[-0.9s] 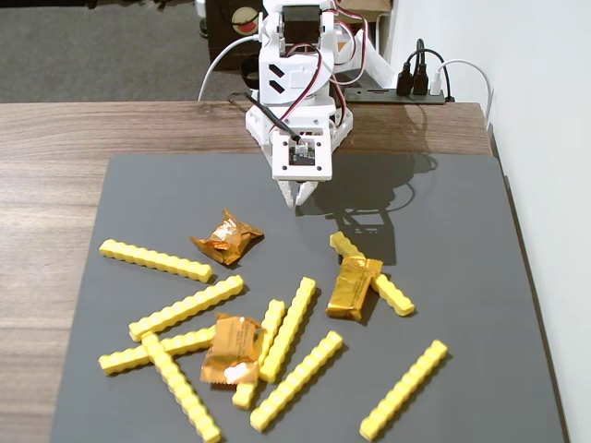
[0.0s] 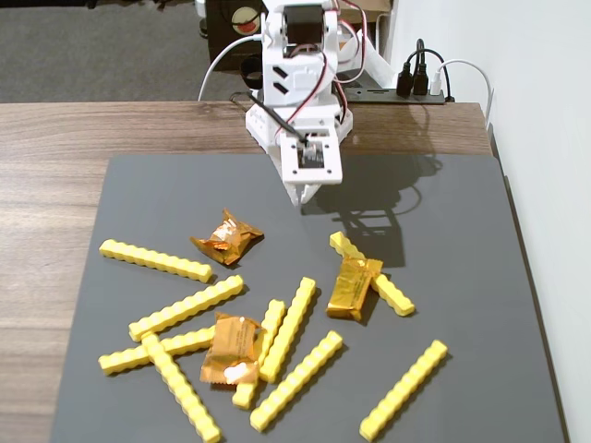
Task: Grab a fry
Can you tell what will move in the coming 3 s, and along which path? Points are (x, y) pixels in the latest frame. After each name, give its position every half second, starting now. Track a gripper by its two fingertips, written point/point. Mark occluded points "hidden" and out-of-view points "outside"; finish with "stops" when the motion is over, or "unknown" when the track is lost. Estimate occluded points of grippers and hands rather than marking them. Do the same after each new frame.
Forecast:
yellow crinkle fry: (371, 274) (371, 274) (371, 274) (371, 274) (366, 277) (353, 271) (336, 254)
gold wrapped candy: (353, 288) (353, 288) (353, 288) (353, 288) (347, 290) (335, 294) (322, 298)
gripper: (298, 202)/(298, 202) (307, 200)/(307, 200) (322, 230)/(349, 220) (327, 250)/(367, 234) (329, 258)/(352, 250) (330, 254)/(337, 252) (317, 207)/(324, 206)

